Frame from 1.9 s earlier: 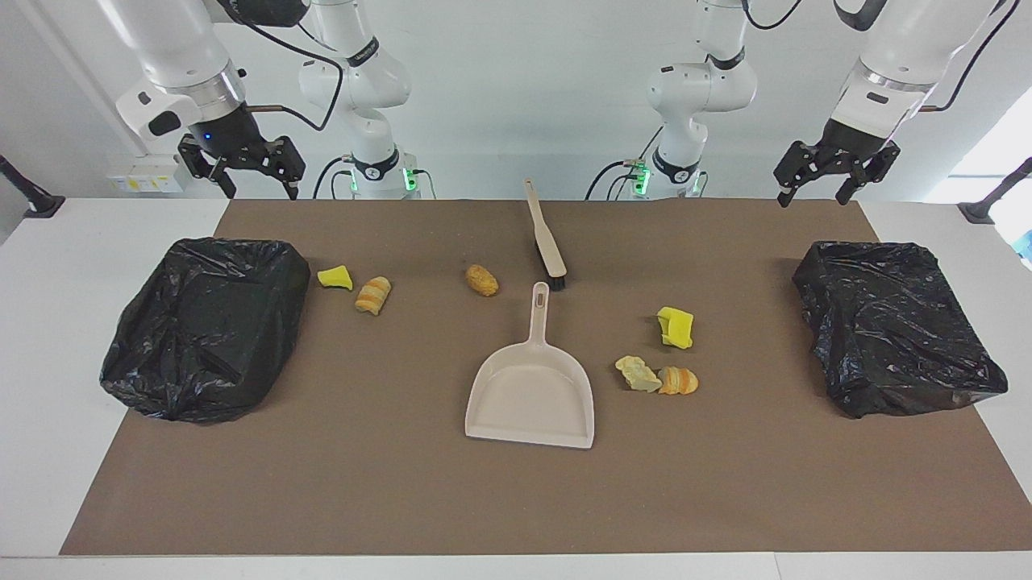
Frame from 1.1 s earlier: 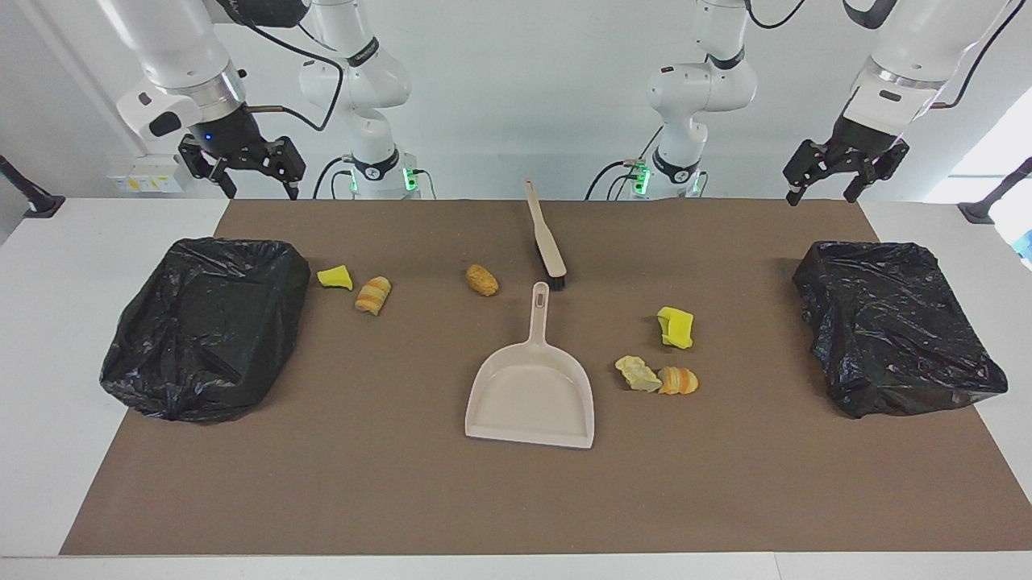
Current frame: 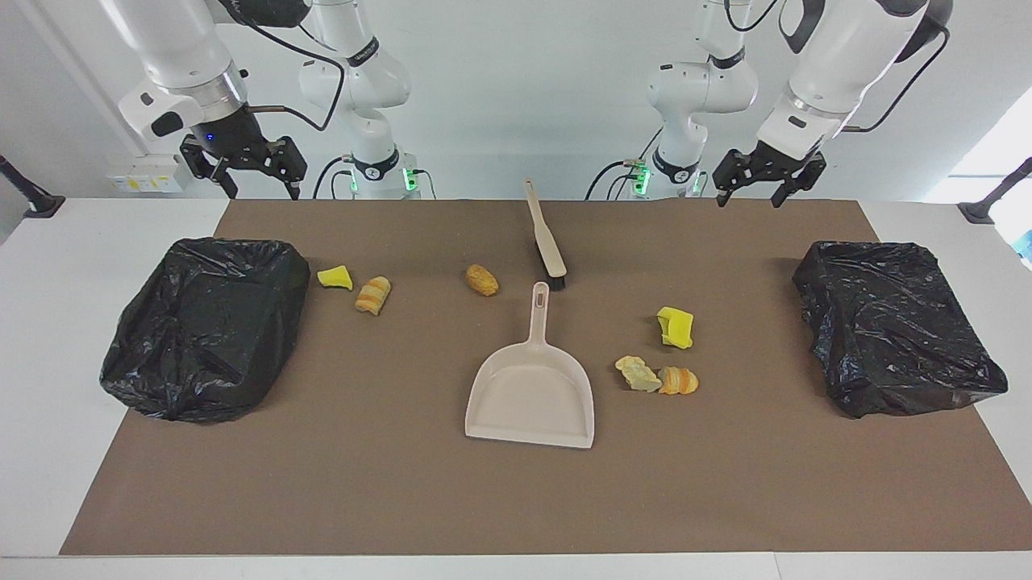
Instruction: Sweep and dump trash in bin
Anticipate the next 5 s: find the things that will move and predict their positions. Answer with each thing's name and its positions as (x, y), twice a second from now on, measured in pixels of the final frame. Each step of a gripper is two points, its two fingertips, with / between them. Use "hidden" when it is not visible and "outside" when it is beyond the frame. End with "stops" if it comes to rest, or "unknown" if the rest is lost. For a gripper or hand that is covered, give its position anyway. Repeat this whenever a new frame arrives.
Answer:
beige hand brush: (547, 242) (547, 242) (547, 242) (547, 242) (547, 242) (547, 242) (547, 242) (554, 237) (578, 230) (625, 226) (672, 236)
robot's left gripper: (726, 203)/(777, 203) (646, 220)/(693, 215) (576, 231)/(618, 224) (537, 234)/(575, 226) (518, 219)/(555, 212) (514, 214)/(550, 207) (520, 215)/(543, 211) (533, 207)/(543, 206) (558, 196)/(568, 194) (605, 186)/(615, 185) (650, 196)/(660, 194)
robot's right gripper: (236, 194)/(293, 196) (245, 195)/(302, 196) (281, 217)/(337, 214) (320, 245)/(373, 238) (368, 272)/(420, 265) (418, 311)/(469, 306) (487, 344)/(536, 339) (524, 345)/(570, 340) (515, 333)/(556, 330) (512, 317)/(539, 316) (518, 312)/(533, 311)

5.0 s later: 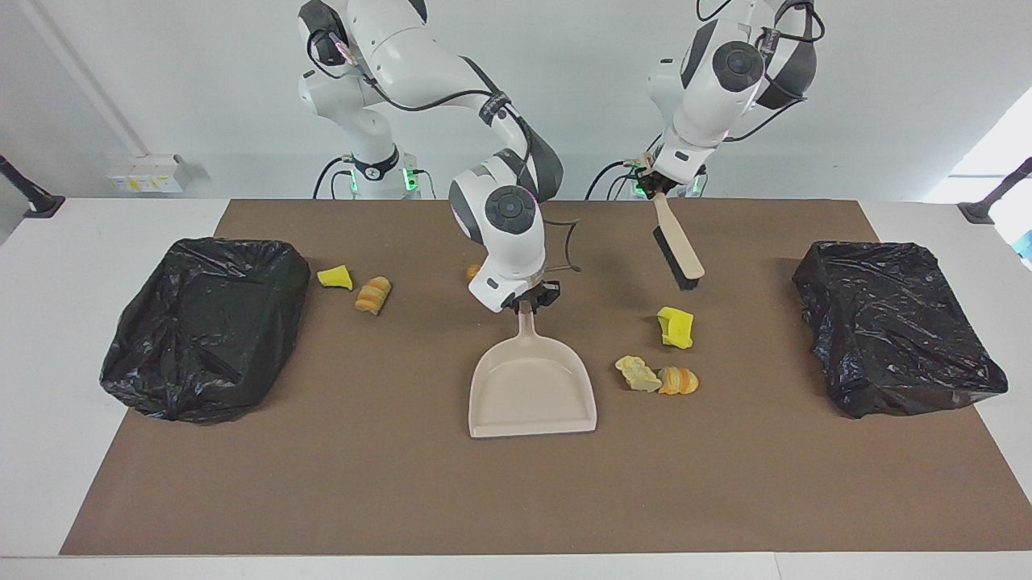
beige dustpan: (531, 375) (534, 364) (532, 345) (518, 338) (515, 334) (521, 333) (522, 326) (517, 314) stops
beige hand brush: (674, 237) (735, 274) (756, 283) (725, 304) (699, 316) (664, 316) (626, 311) (634, 307) (687, 311) (702, 345) (675, 345)
yellow sponge block: (679, 330) (679, 330) (679, 330) (679, 330) (671, 333) (639, 335) (599, 332) (577, 334) (570, 337) stops
yellow and green sponge piece: (668, 319) (668, 319) (668, 319) (668, 319) (660, 324) (628, 328) (595, 327) (586, 330) stops
orange striped bread piece: (677, 380) (677, 380) (677, 380) (677, 380) (677, 380) (673, 382) (668, 383) (668, 383) (668, 383) (666, 383) (651, 377)
robot's left gripper: (651, 198)/(662, 196) (706, 236)/(717, 233) (731, 244)/(743, 243) (708, 267)/(719, 265) (676, 279)/(687, 277) (642, 284)/(652, 282) (598, 275)/(609, 274) (585, 274)/(596, 273) (687, 266)/(699, 267) (694, 307)/(707, 308) (674, 308)/(686, 311)
robot's right gripper: (518, 312)/(533, 311) (498, 297)/(513, 293) (468, 295)/(480, 285) (445, 304)/(453, 292) (443, 314)/(448, 302) (456, 321)/(459, 308) (457, 320)/(460, 307) (452, 310)/(454, 296) (452, 310)/(454, 296) (450, 307)/(453, 293) (450, 301)/(454, 288)

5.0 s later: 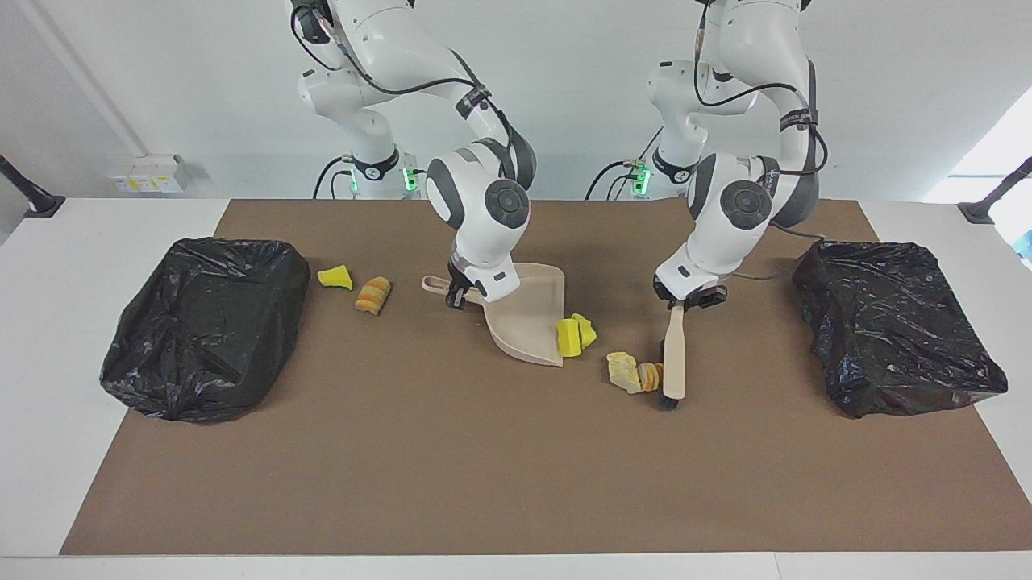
beige dustpan: (514, 309) (519, 314) (519, 316) (519, 316) (517, 317) (506, 316) (460, 308) (363, 304) (247, 303) (182, 287) (167, 270)
beige hand brush: (674, 345) (616, 327) (584, 305) (569, 292) (586, 273) (647, 253) (693, 264) (668, 281) (615, 274) (565, 263) (557, 267)
yellow sponge block: (568, 337) (547, 334) (524, 324) (514, 319) (506, 319) (495, 319) (447, 311) (350, 306) (232, 300) (160, 280) (153, 266)
yellow and green sponge piece: (582, 330) (569, 327) (556, 317) (544, 303) (535, 297) (525, 297) (480, 286) (390, 279) (279, 277) (211, 263) (202, 252)
pale yellow food scrap: (622, 371) (574, 361) (542, 347) (527, 341) (520, 340) (510, 341) (463, 333) (362, 332) (234, 329) (164, 309) (169, 295)
orange striped bread piece: (650, 377) (592, 363) (558, 340) (543, 328) (538, 321) (531, 319) (488, 310) (395, 306) (277, 306) (209, 292) (202, 279)
robot's left gripper: (671, 308)/(683, 310) (620, 293)/(632, 296) (590, 271)/(601, 274) (576, 254)/(587, 257) (576, 241)/(587, 245) (654, 207)/(665, 211) (696, 222)/(707, 224) (655, 244)/(666, 245) (597, 239)/(608, 238) (549, 231)/(560, 230) (541, 236)/(552, 235)
robot's right gripper: (451, 301)/(454, 288) (454, 304)/(458, 291) (454, 304)/(458, 291) (454, 304)/(458, 291) (451, 307)/(454, 294) (445, 308)/(448, 295) (388, 299)/(392, 285) (278, 294)/(285, 279) (156, 277)/(168, 263) (83, 245)/(97, 232) (66, 223)/(79, 209)

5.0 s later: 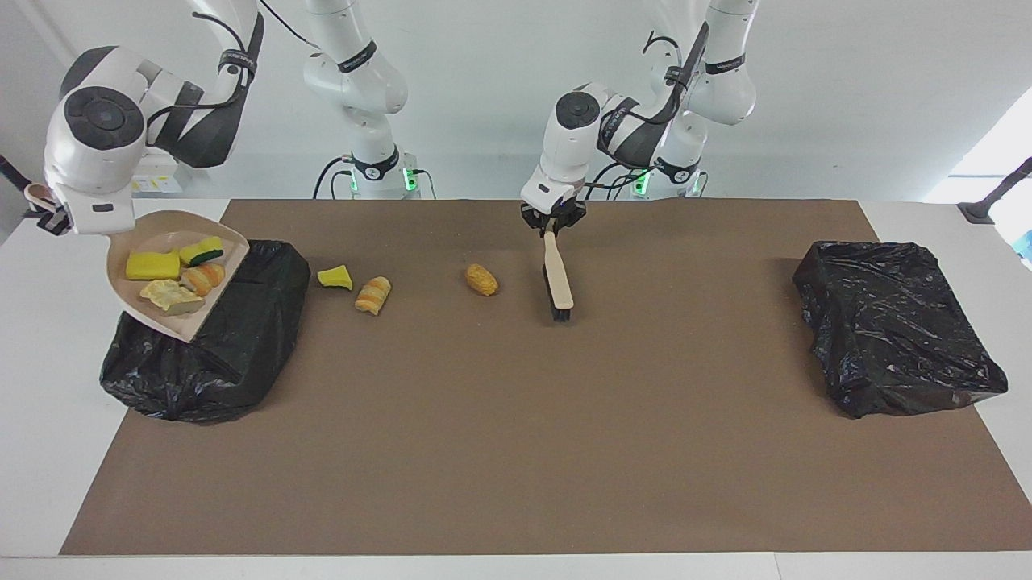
beige dustpan: (166, 269) (149, 258) (131, 251) (115, 248) (118, 246) (177, 254) (238, 281) (323, 304) (413, 332) (483, 377) (521, 414)
yellow sponge block: (153, 266) (154, 265) (157, 265) (152, 268) (187, 294) stops
yellow and green sponge piece: (202, 251) (209, 261) (228, 277) (229, 277) (229, 277) (229, 277) hidden (229, 277) stops
pale yellow food scrap: (169, 295) (193, 317) (204, 350) stops
orange striped bread piece: (202, 279) (221, 290) (241, 304) (242, 304) (242, 304) (242, 304) hidden (242, 304) stops
robot's left gripper: (541, 236)/(552, 235) (540, 243)/(550, 242) (533, 245)/(565, 243) (567, 264)/(606, 258) (633, 248)/(674, 247) (693, 240)/(736, 238) (749, 231)/(796, 230) (795, 206)/(849, 205) (807, 183)/(862, 182) (812, 171)/(868, 171) (807, 166)/(863, 166)
robot's right gripper: (66, 222)/(79, 209) (45, 210)/(59, 196) (26, 198)/(40, 185) (6, 187)/(20, 173) outside/(15, 166) (76, 199)/(91, 186) (160, 220)/(176, 210) (275, 233)/(292, 227) (386, 260)/(403, 257) (476, 305)/(492, 304) (521, 349)/(537, 349)

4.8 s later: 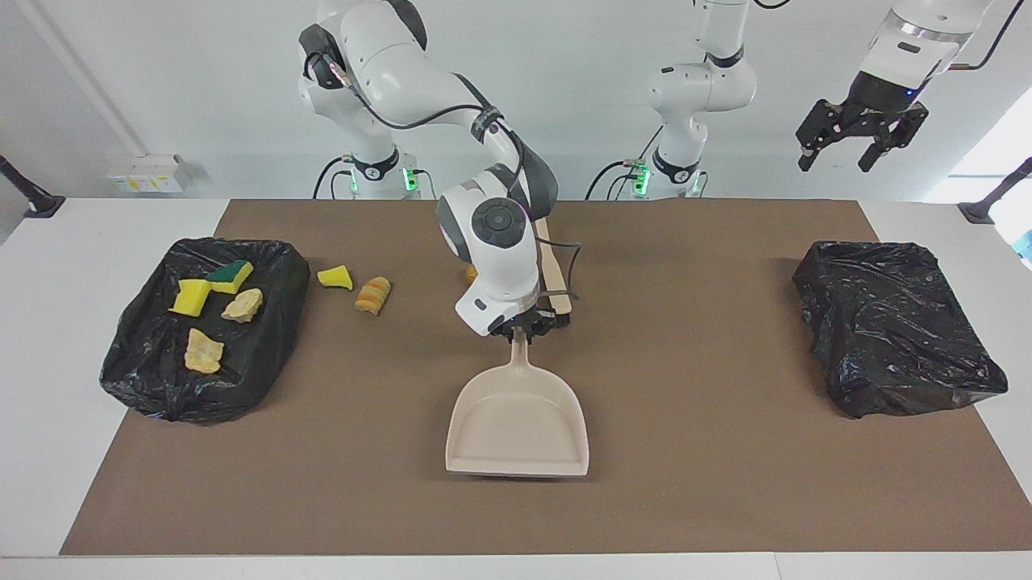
beige dustpan: (518, 409) (526, 421) stops
beige hand brush: (552, 269) (552, 269) (552, 269) (552, 269) (552, 269) (552, 269) (552, 269) (552, 269) (545, 266) (502, 257) (433, 254)
robot's left gripper: (809, 167)/(865, 167) (804, 166)/(860, 166) (800, 168)/(856, 168) (798, 168)/(854, 169) (791, 191)/(849, 192) (726, 252)/(781, 255) (675, 276)/(726, 277) (633, 297)/(683, 298) (576, 332)/(623, 333) (558, 346)/(604, 347) (535, 349)/(580, 350)
robot's right gripper: (511, 339)/(527, 339) (527, 350)/(543, 350) (516, 342)/(561, 342) (513, 297)/(559, 295) (515, 259)/(559, 253) (522, 233)/(563, 226) (527, 238)/(560, 232) (531, 239)/(557, 235) (534, 235)/(544, 234) (496, 216)/(507, 216) (438, 210)/(449, 213)

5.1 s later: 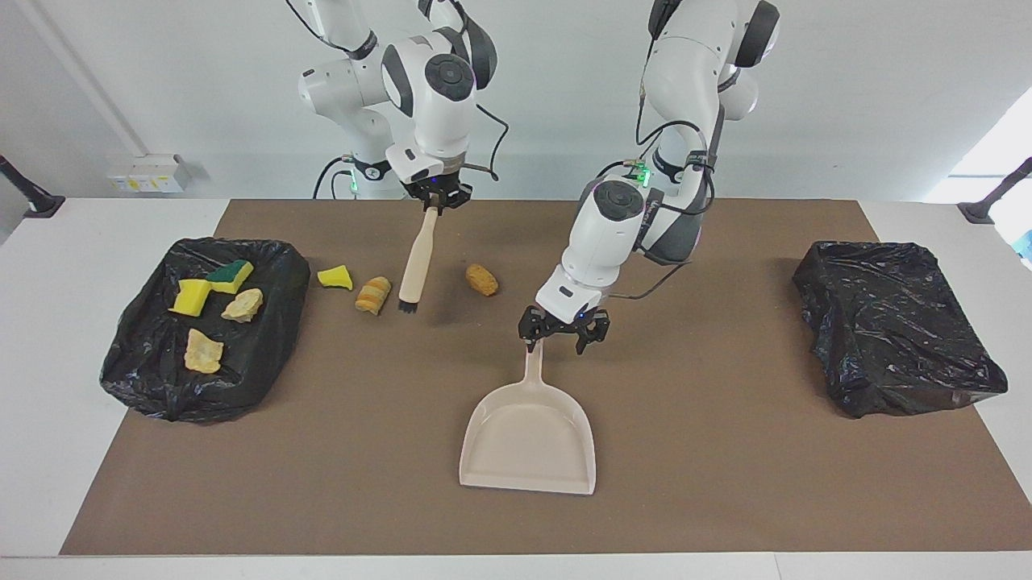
beige dustpan: (529, 427) (529, 427) (529, 427) (530, 427) (539, 425) (556, 418) (606, 398) (639, 357) (632, 313) (597, 301) (584, 303)
beige hand brush: (419, 253) (357, 242) (331, 221) (345, 235) (372, 260) (406, 273) (439, 268) (437, 255) (434, 242) (448, 246) (460, 251)
small yellow sponge wedge: (335, 277) (335, 277) (335, 277) (342, 281) (377, 302) (420, 314) (460, 310) (459, 306) (447, 304) stops
golden striped bread roll: (372, 295) (372, 295) (372, 295) (376, 296) (403, 304) (442, 305) (477, 296) stops
robot's left gripper: (532, 350)/(577, 352) (521, 358)/(566, 360) (526, 362)/(556, 363) (521, 359)/(556, 359) (526, 357)/(541, 358) (551, 347)/(567, 349) (625, 327)/(641, 333) (700, 281)/(714, 291) (691, 260)/(702, 271) (645, 255)/(654, 265) (632, 255)/(642, 265)
robot's right gripper: (428, 209)/(439, 212) (382, 196)/(392, 202) (361, 181)/(370, 188) (369, 196)/(379, 201) (389, 221)/(399, 225) (417, 235)/(428, 237) (435, 230)/(446, 229) (425, 215)/(437, 214) (425, 200)/(436, 200) (450, 209)/(460, 210) (472, 214)/(481, 217)

